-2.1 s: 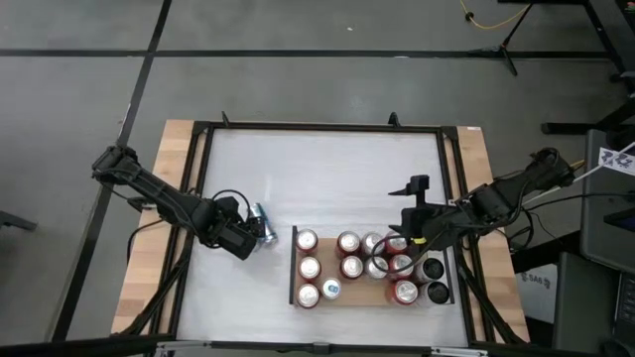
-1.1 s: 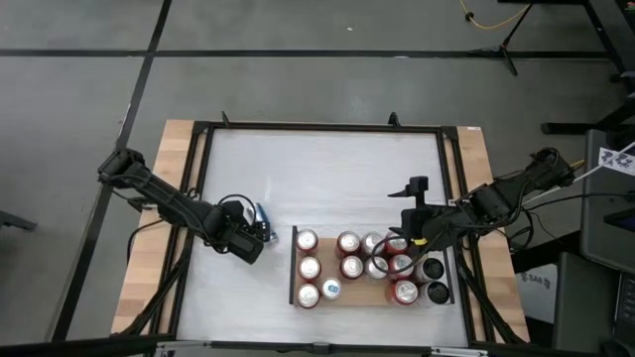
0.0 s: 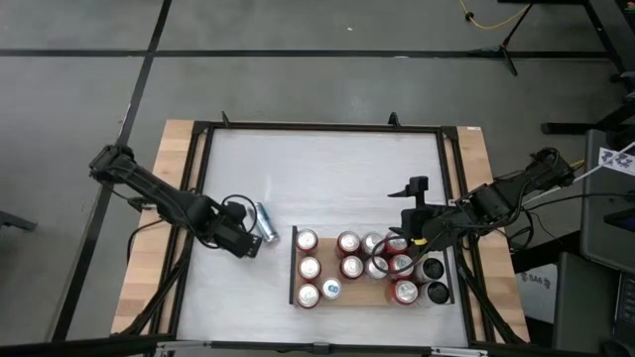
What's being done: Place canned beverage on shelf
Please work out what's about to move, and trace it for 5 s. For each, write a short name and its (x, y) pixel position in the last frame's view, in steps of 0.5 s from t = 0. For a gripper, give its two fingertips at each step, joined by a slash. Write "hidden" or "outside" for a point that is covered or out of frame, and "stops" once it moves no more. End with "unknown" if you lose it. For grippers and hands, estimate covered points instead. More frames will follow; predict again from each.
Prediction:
robot's left gripper: (235, 242)/(249, 247) (242, 241)/(250, 252) (247, 235)/(249, 250) (250, 244)/(245, 260) (252, 245)/(247, 261) (252, 245)/(246, 261) (252, 242)/(246, 264) (247, 242)/(249, 264) (246, 241)/(252, 263) (247, 242)/(253, 263) (249, 243)/(253, 257)

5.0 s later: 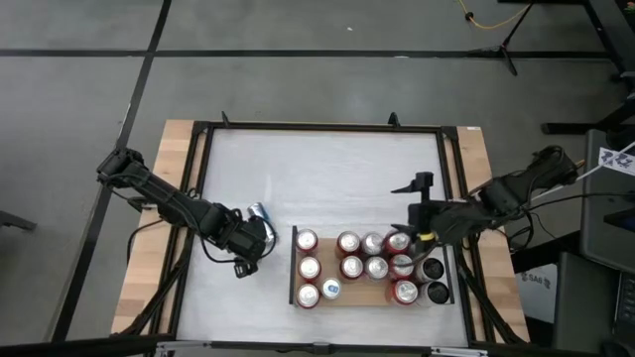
slim blue and silver can: (250, 231) (247, 237) (270, 228) (309, 207) (319, 235) (323, 241) (326, 247) (327, 251) stops
robot's left gripper: (249, 243)/(253, 257) (244, 247)/(248, 260) (248, 203)/(253, 217) (301, 193)/(302, 209) (317, 223)/(317, 238) (320, 231)/(319, 246) (323, 233)/(322, 249) (325, 239)/(325, 254) (327, 243)/(327, 259) stops
robot's right gripper: (390, 224)/(391, 192) (413, 207)/(415, 174) (415, 205)/(418, 172) (415, 206)/(417, 172) (416, 209)/(416, 176) stops

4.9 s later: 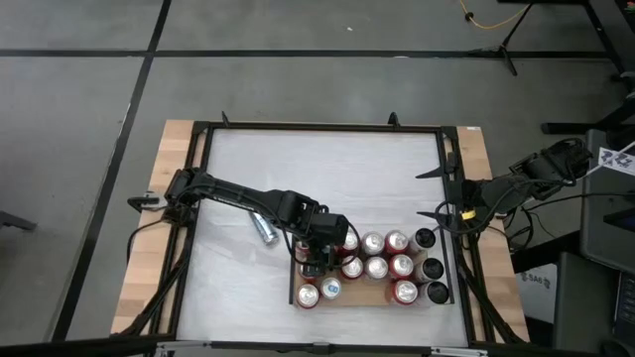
robot's left gripper: (329, 243)/(328, 259) (329, 242)/(328, 261) (328, 240)/(327, 263) (333, 225)/(333, 249) (327, 208)/(329, 230) (328, 220)/(327, 243) (328, 230)/(326, 252) (321, 217)/(322, 240) (269, 196)/(283, 214) (245, 212)/(265, 219) (247, 215)/(267, 214)

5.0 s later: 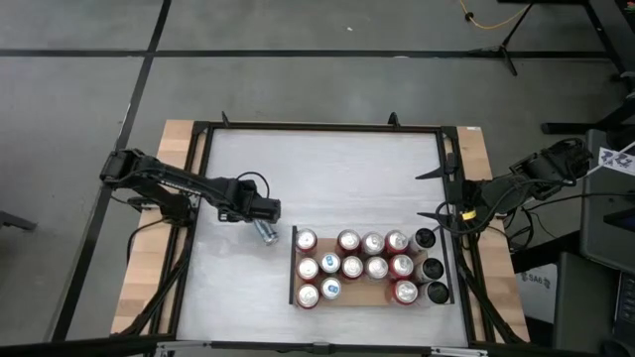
slim blue and silver can: (263, 223) (262, 224) (261, 224) (270, 214) (293, 190) (313, 171) (315, 179) (315, 192) stops
robot's left gripper: (247, 215)/(267, 214) (251, 216)/(269, 213) (248, 218)/(266, 215) (257, 214)/(270, 212) (291, 177)/(302, 180) (319, 154)/(323, 165) (323, 166)/(322, 179) (324, 181)/(321, 196) stops
robot's right gripper: (417, 212)/(416, 179) (415, 213)/(415, 180) (408, 219)/(407, 187) (403, 222)/(402, 189) (401, 220)/(401, 187) (382, 209)/(383, 175) (339, 183)/(340, 152) (320, 196)/(316, 166) (319, 198)/(314, 169) (317, 200)/(313, 172) (317, 198)/(314, 181)

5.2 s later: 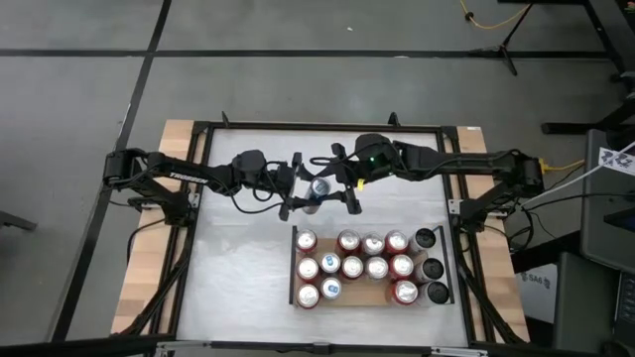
slim blue and silver can: (316, 195) (316, 193) (325, 192) (325, 201) (325, 210) (325, 220) (324, 225) (324, 229) stops
robot's left gripper: (325, 183)/(321, 201) (325, 179)/(322, 199) (325, 180)/(322, 200) (322, 177)/(320, 195) (311, 159)/(315, 174) (310, 168)/(313, 184) (311, 177)/(315, 192) (312, 184)/(315, 199) (315, 180)/(317, 195) (320, 191)/(319, 196) (320, 204)/(319, 204)
robot's right gripper: (317, 197)/(314, 181) (317, 196)/(314, 180) (325, 194)/(322, 178) (330, 197)/(327, 181) (325, 208)/(325, 192) (320, 219)/(322, 203) (324, 226)/(325, 210) (320, 231)/(322, 215) stops

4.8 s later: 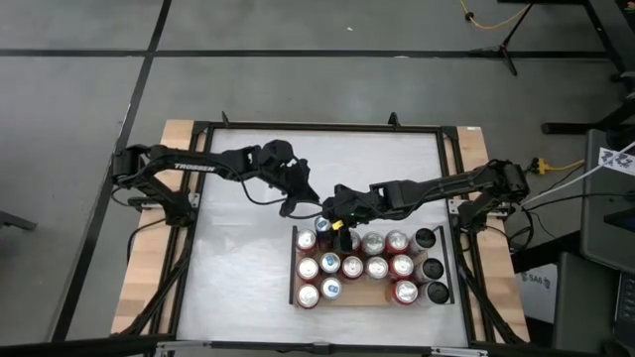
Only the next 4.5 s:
slim blue and silver can: (323, 232) (323, 233) (323, 233) (324, 234) (324, 235) (325, 236) (325, 238) (326, 241) stops
robot's left gripper: (320, 200)/(319, 202) (320, 210)/(320, 210) (322, 218)/(322, 218) (322, 226)/(322, 226) (323, 226)/(323, 226) (323, 226)/(323, 226) (323, 226)/(323, 226) (323, 227)/(323, 227) (324, 212)/(324, 212) (283, 172)/(283, 172)
robot's right gripper: (320, 232)/(321, 217) (321, 235)/(321, 220) (321, 235)/(322, 220) (321, 236)/(322, 220) (321, 236)/(322, 220) (321, 238)/(322, 220) (321, 239)/(322, 219) (320, 243)/(319, 222) (326, 237)/(325, 215) (373, 191)/(371, 167)

